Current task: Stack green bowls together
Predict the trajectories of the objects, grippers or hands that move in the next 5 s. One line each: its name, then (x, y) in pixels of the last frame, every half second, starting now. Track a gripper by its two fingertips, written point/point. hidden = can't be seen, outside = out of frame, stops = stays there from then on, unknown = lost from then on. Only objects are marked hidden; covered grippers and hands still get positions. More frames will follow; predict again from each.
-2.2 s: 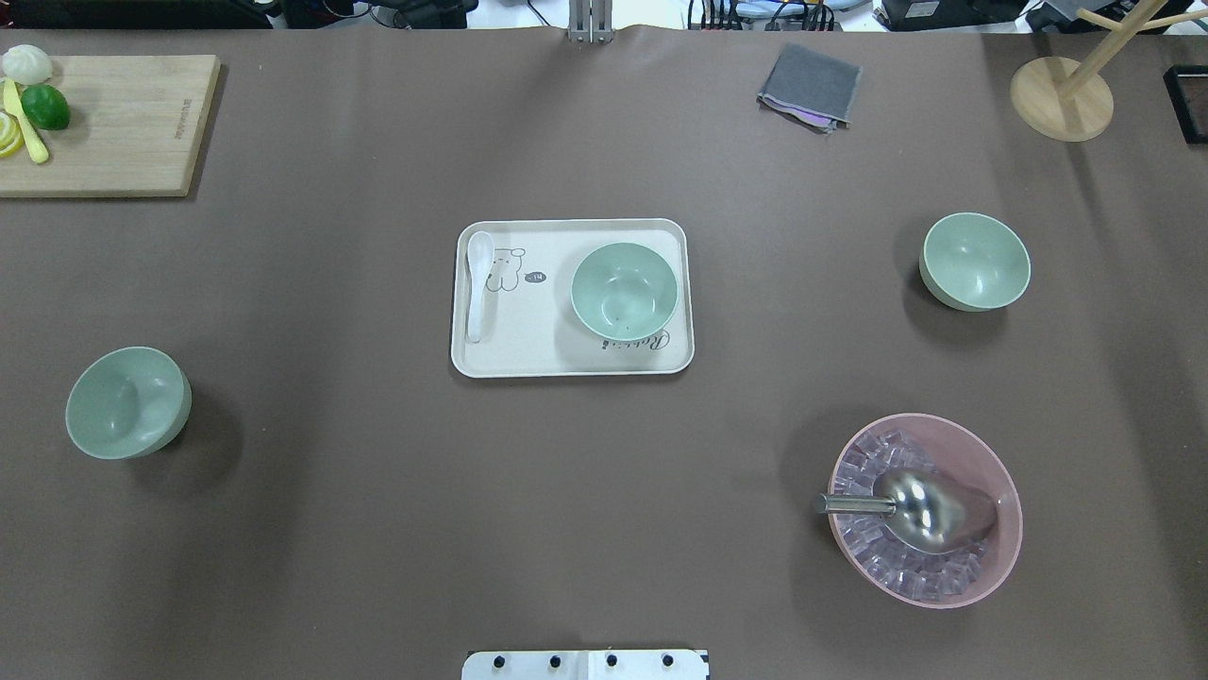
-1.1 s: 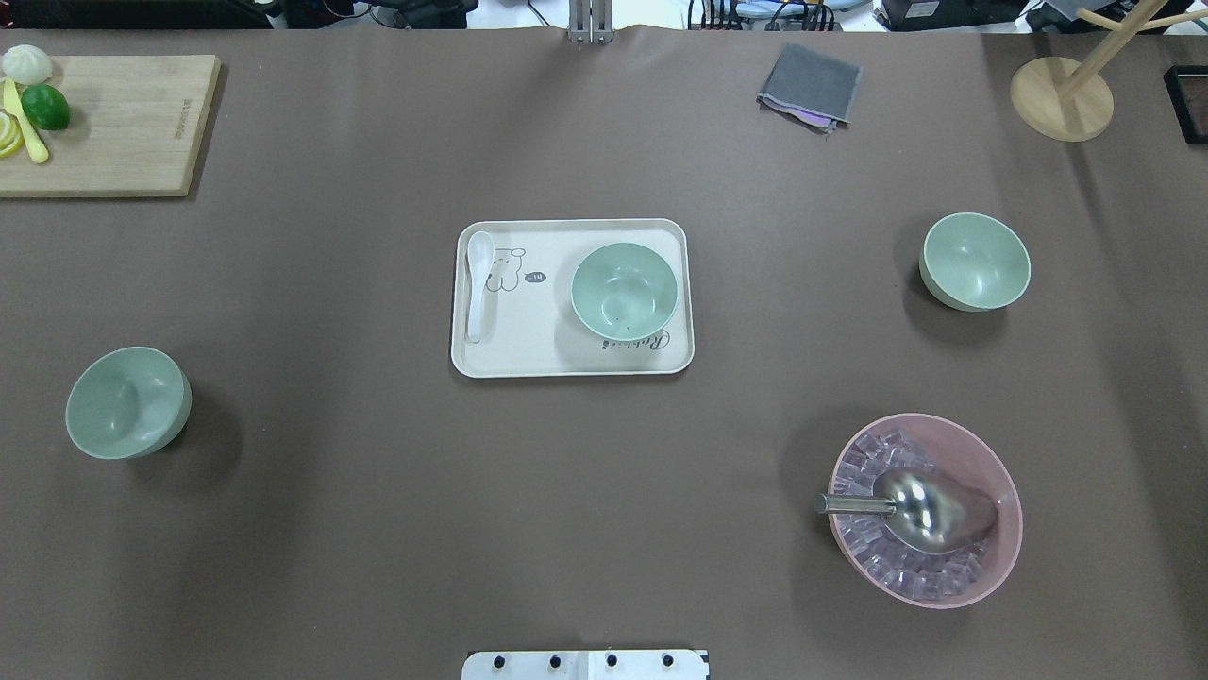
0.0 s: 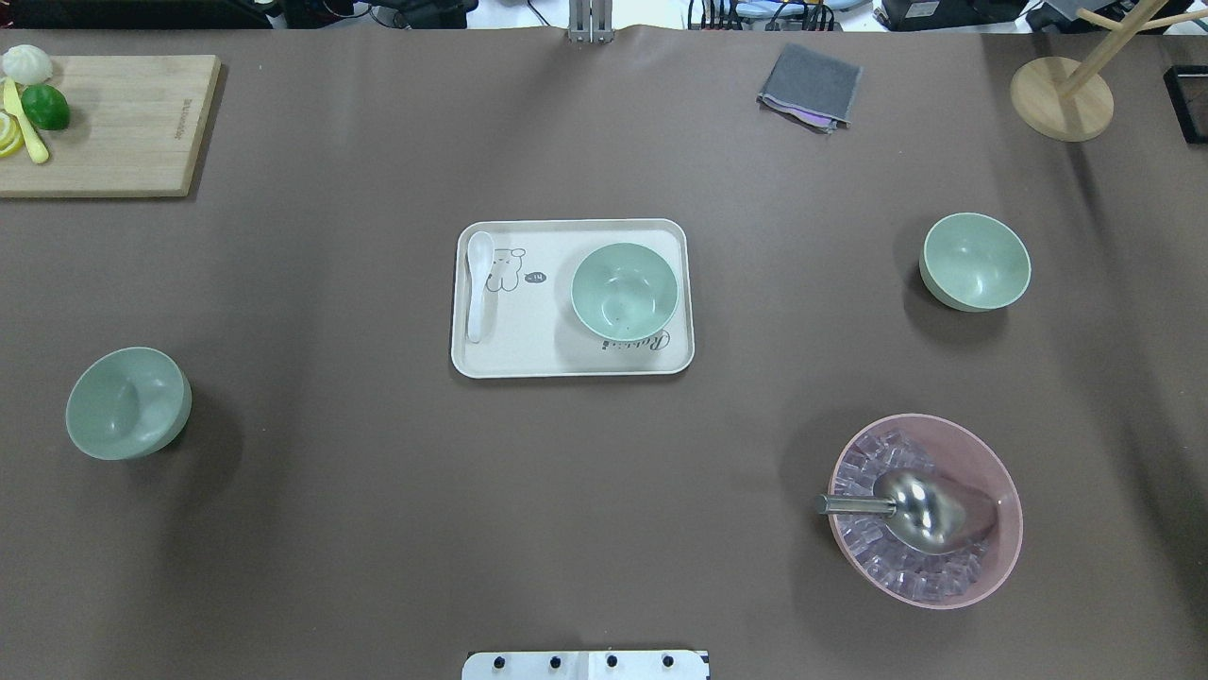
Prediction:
light green bowl: (128, 402) (128, 402) (130, 403) (143, 400) (185, 382) (258, 356) (408, 311) (559, 266) (611, 268) (629, 284) (626, 285)
robot's left gripper: outside (11, 344)/(69, 356) (78, 378)/(118, 386) (96, 389)/(108, 392) (117, 385)/(120, 386) (218, 332)/(221, 333) (384, 283)/(387, 283) (521, 264)/(524, 264) (572, 268)/(575, 268) (578, 284)/(581, 284) (575, 286)/(578, 285)
robot's right gripper: outside (1203, 269)/outside (1205, 271)/outside (1206, 271)/outside (1206, 271)/outside (1206, 272)/outside (1203, 274)/outside stops

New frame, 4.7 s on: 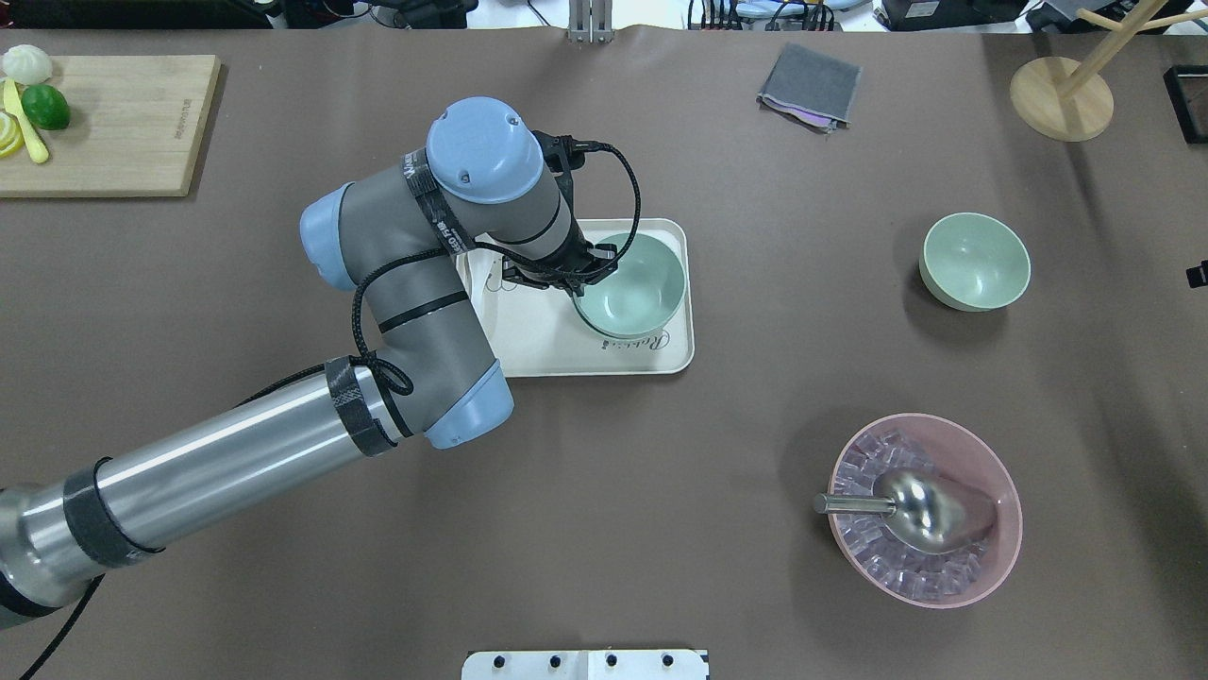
robot's left gripper: (577, 285)/(580, 285) (572, 284)/(575, 284) (571, 284)/(574, 284) (574, 290)/(577, 289) (575, 290)/(578, 289) (575, 290)/(579, 289) (569, 290)/(588, 288) (533, 272)/(598, 266) (359, 244)/(430, 251) (89, 202)/(155, 229) (10, 194)/(76, 224)
robot's right gripper: (1196, 276)/outside (1195, 276)/outside (1195, 277)/outside (1194, 277)/outside (1194, 277)/outside (1195, 277)/outside (1195, 277)/outside (1183, 266)/outside (1115, 238)/(1185, 231) (1028, 238)/(1089, 236) (1022, 252)/(1055, 251)

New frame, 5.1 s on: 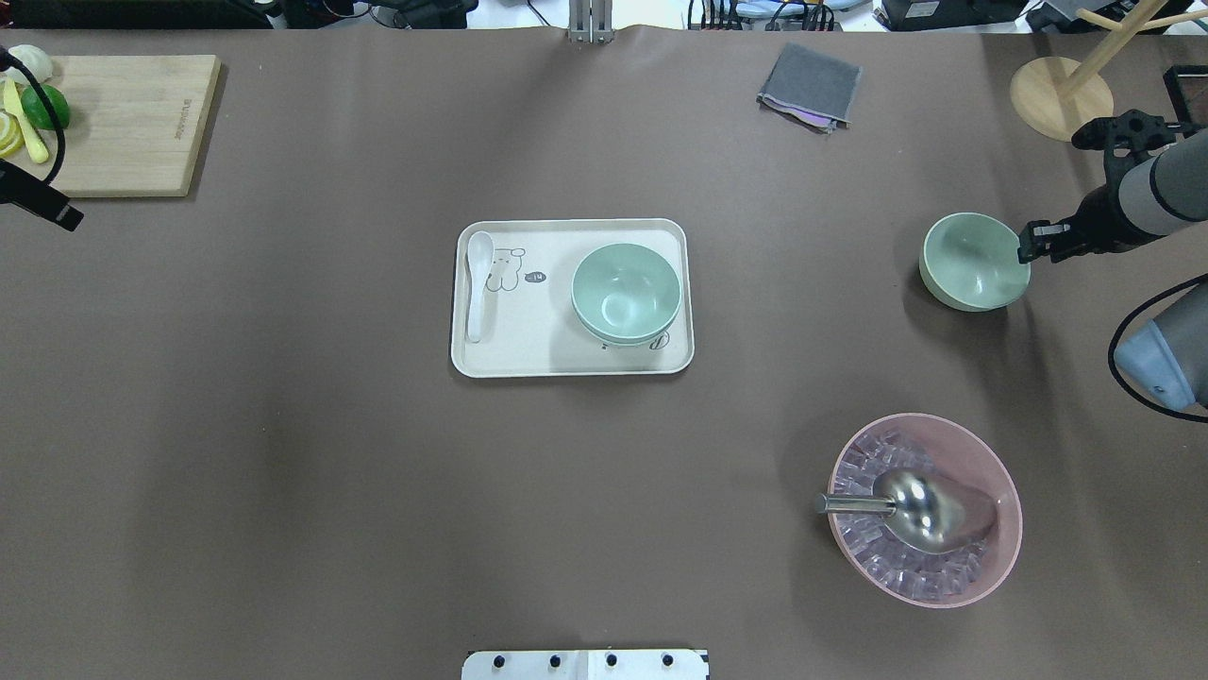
light green bowl: (976, 263) (976, 263) (973, 263) (959, 262) (925, 245) (869, 208) (776, 205) (714, 222) (678, 246) (642, 269) (627, 281)
robot's left gripper: (8, 193)/(73, 224) (3, 193)/(69, 224) outside/(66, 227) outside/(65, 228) outside/(18, 212) outside outside outside outside stops
robot's right gripper: (1022, 254)/(1053, 253) (1018, 259)/(1045, 258) (1016, 264)/(1033, 263) (1010, 264)/(1013, 264) (981, 238)/(984, 238) (931, 203)/(935, 203) (832, 205)/(836, 206) (729, 239)/(733, 240) (683, 277)/(687, 278) (682, 286)/(685, 287) (683, 288)/(687, 289)

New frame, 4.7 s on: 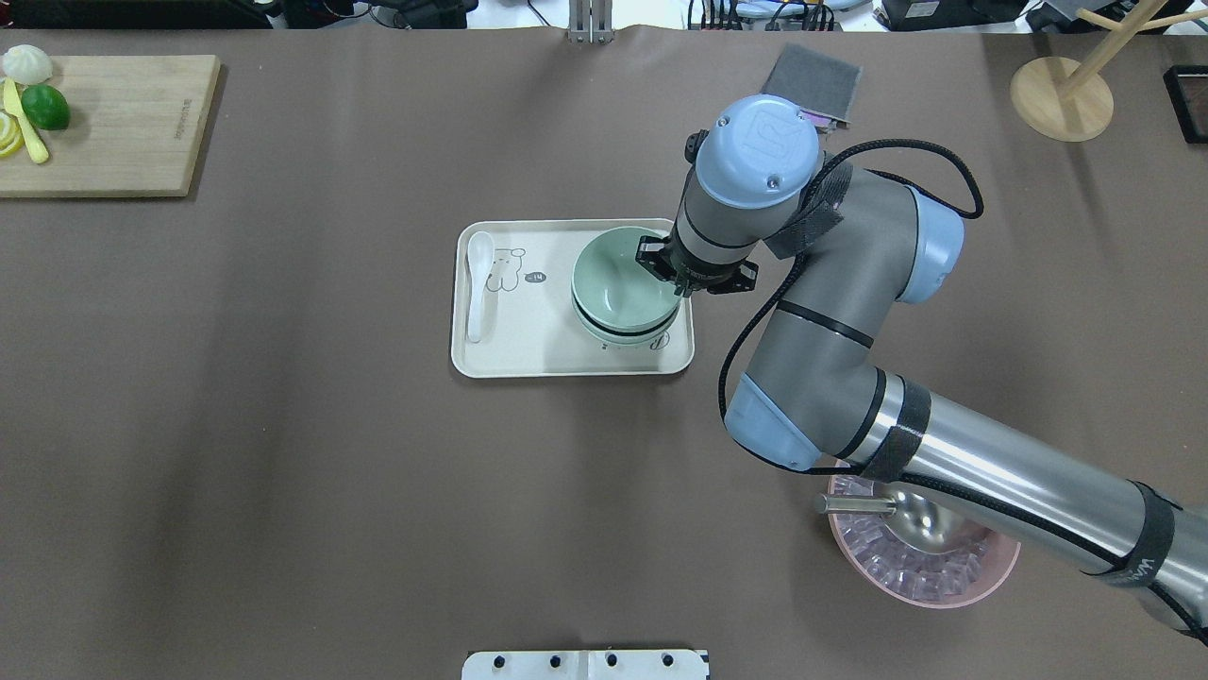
robot's right gripper: (682, 287)/(686, 288) (681, 287)/(685, 288) (676, 289)/(679, 290) (674, 290)/(678, 291) (663, 279)/(697, 285) (713, 220)/(784, 227) (871, 168)/(944, 162) (1126, 194)/(1199, 174) outside outside outside

